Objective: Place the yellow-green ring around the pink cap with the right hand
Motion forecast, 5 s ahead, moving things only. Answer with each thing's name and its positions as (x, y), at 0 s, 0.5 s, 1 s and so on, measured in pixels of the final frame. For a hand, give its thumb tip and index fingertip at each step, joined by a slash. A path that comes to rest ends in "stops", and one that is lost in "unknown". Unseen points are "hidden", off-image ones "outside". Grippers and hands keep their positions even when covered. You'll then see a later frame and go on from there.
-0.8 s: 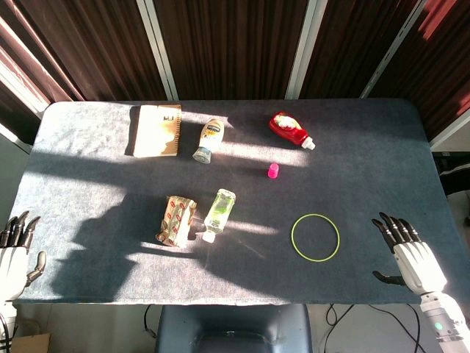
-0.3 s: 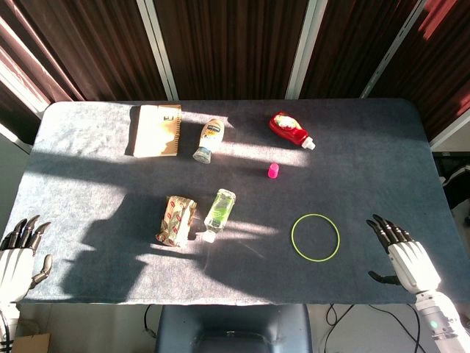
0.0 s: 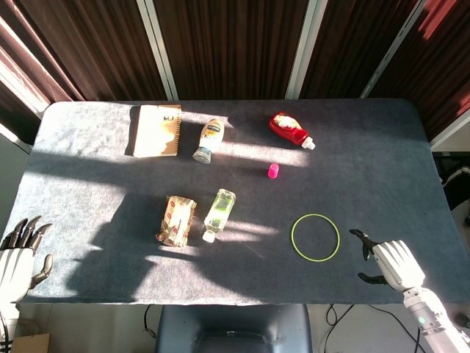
yellow-green ring: (315, 238) (315, 238) (315, 238) (315, 238) (315, 238) (317, 235) (318, 224) (314, 197) (296, 173) (278, 165) (266, 172)
right robot hand: (358, 274)/(350, 231) (330, 271)/(326, 254) (324, 266)/(321, 254) (322, 264)/(321, 256) (322, 263)/(322, 257) (325, 260)/(324, 255) (327, 245)/(326, 240) (323, 217)/(323, 213) (304, 193)/(303, 189) (284, 182)/(283, 177) (271, 190)/(270, 185)

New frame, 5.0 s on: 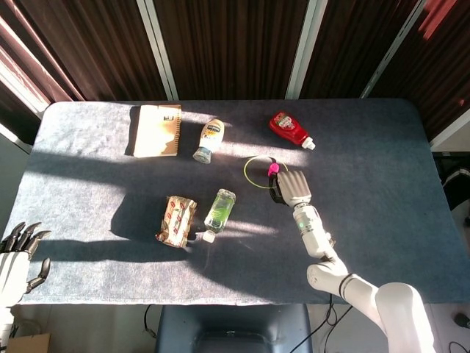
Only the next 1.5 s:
yellow-green ring: (266, 172) (272, 171) stops
right robot hand: (271, 190)/(270, 185) (265, 207)/(260, 164) (283, 213)/(278, 183) (383, 256)/(385, 204)

